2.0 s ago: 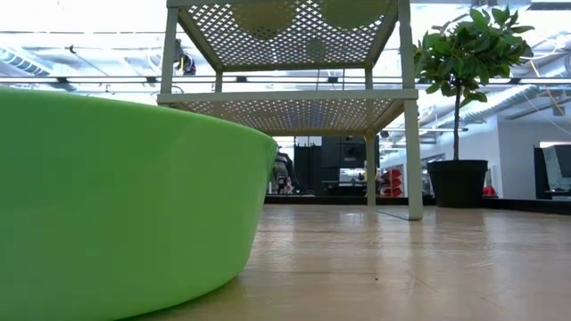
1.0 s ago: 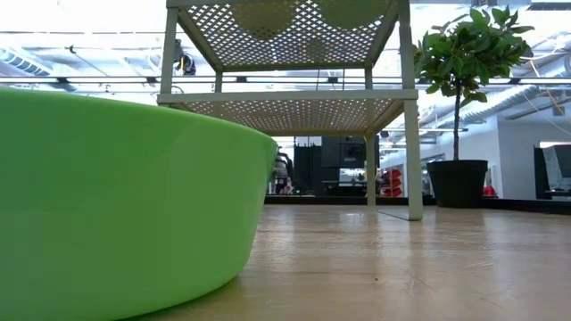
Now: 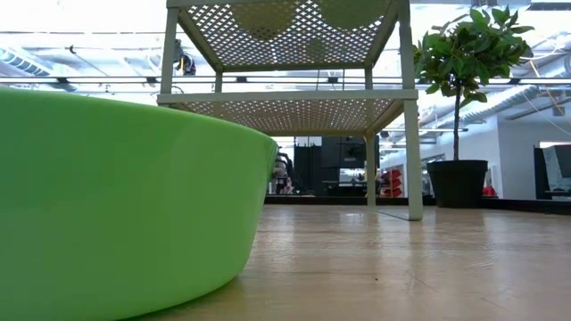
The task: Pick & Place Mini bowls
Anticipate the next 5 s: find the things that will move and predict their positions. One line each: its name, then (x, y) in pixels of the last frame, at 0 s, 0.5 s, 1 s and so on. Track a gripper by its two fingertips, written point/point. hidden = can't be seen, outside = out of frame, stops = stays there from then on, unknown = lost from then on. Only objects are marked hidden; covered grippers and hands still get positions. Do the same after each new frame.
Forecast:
green mini bowl: (352, 9) (352, 9) (352, 9) (352, 9) (352, 9) (352, 9) (355, 9) (359, 9) (353, 12) (346, 16) (338, 20)

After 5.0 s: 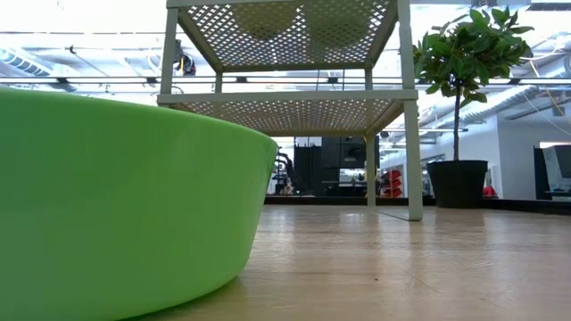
green mini bowl: (338, 20) (337, 20) (337, 20) (330, 21) (332, 20) (342, 17) (346, 15) (350, 14) stops
robot's left gripper: outside outside outside outside outside outside outside outside outside outside (112, 124)/(112, 95)

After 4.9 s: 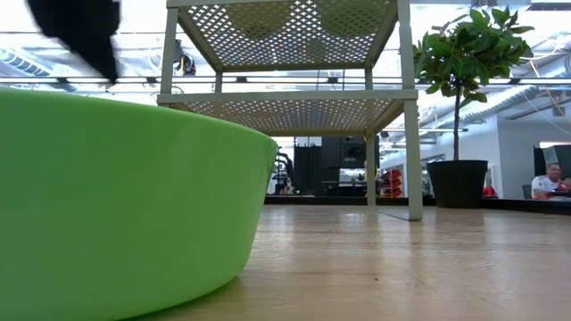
bright green bowl: (127, 203) (127, 203) (123, 201) (110, 202) hidden hidden hidden hidden hidden hidden hidden
robot's left gripper: (140, 95)/(142, 56) (66, 188)/(49, 164) (73, 189)/(63, 164) (72, 217)/(59, 202) (38, 213)/(37, 212) (144, 48)/(144, 47) outside outside outside outside outside

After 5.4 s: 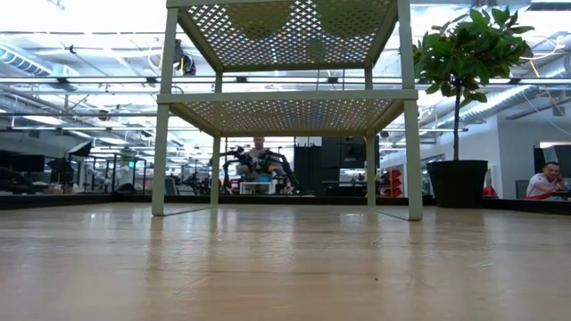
robot's left gripper: outside outside outside outside outside outside outside outside outside (138, 15)/outside (121, 43)/(104, 30)
robot's right gripper: outside outside outside outside outside (352, 0)/(352, 0) (347, 7)/(349, 13) outside outside (437, 17)/(433, 22) (430, 75)/(430, 76)

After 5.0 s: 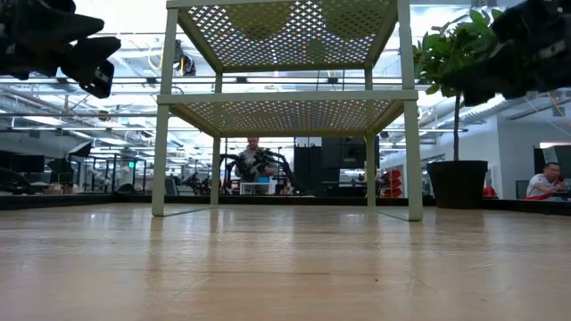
robot's left gripper: (121, 43)/(104, 30) (121, 54)/(105, 42) (120, 66)/(104, 54) stops
robot's right gripper: (430, 75)/(430, 76) (435, 92)/(435, 92) (437, 101)/(437, 101) stops

